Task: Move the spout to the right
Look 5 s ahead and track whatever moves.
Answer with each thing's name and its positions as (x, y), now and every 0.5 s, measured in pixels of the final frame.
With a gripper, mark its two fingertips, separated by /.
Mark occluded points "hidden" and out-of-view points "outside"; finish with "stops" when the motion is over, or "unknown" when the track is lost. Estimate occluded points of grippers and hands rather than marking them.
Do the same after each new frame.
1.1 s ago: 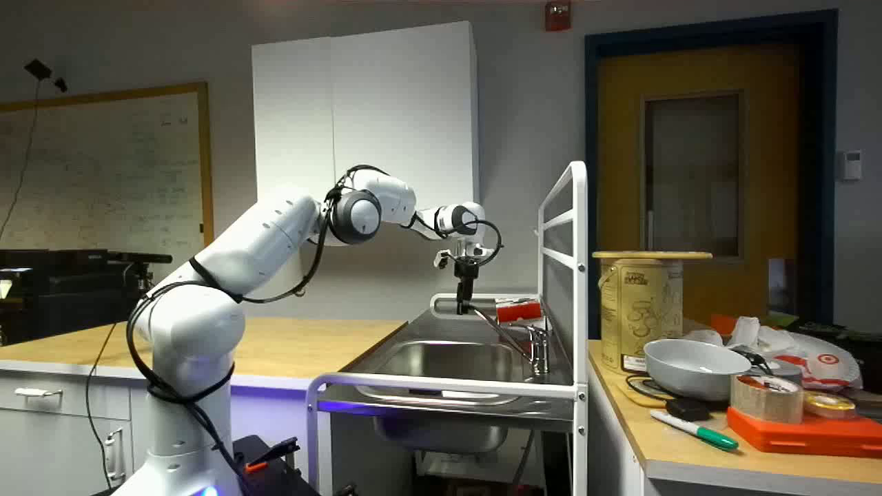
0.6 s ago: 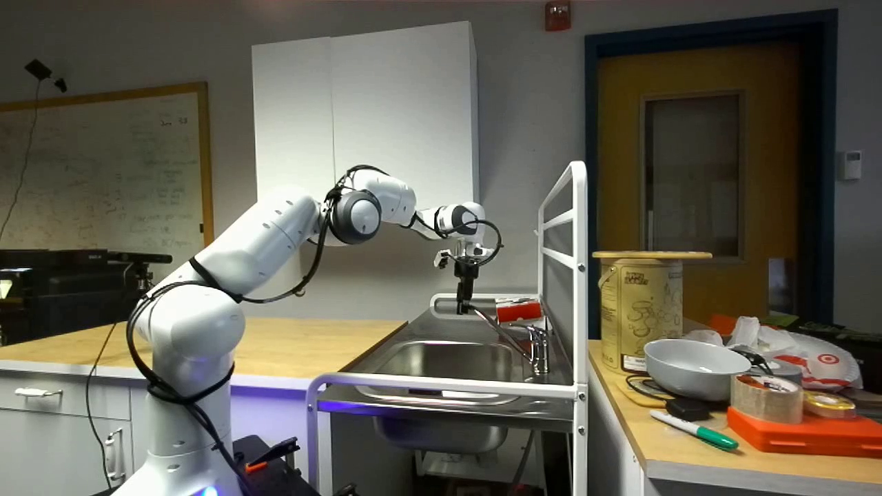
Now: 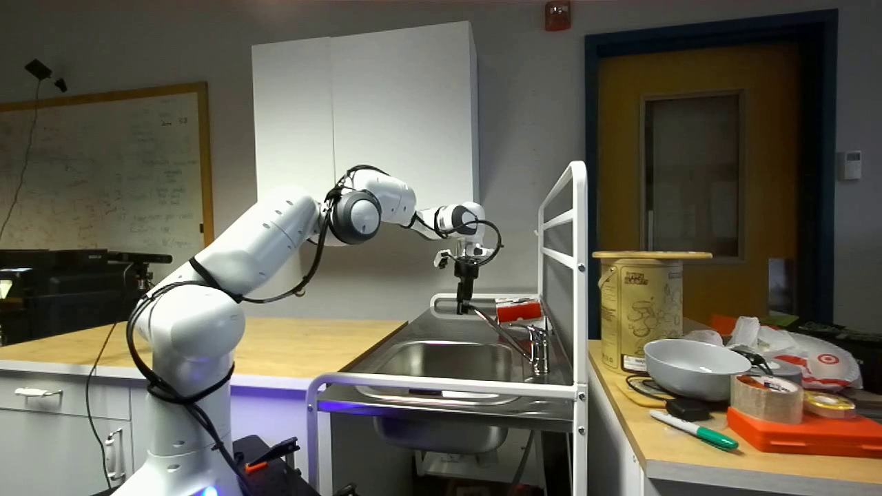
chrome faucet spout: (499, 329) (502, 330) (505, 331) (508, 331) (509, 331) (510, 333) (512, 338) (510, 341) (507, 344) stops
gripper: (465, 313)/(460, 314) (468, 316)/(464, 317) (475, 318)/(474, 319) (477, 320)/(477, 320) (478, 321)/(478, 321) (480, 322)/(480, 322) (493, 333)/(494, 333) (492, 345)/(492, 345) (479, 349)/(480, 349) (475, 352)/(476, 352) (474, 354)/(475, 354)

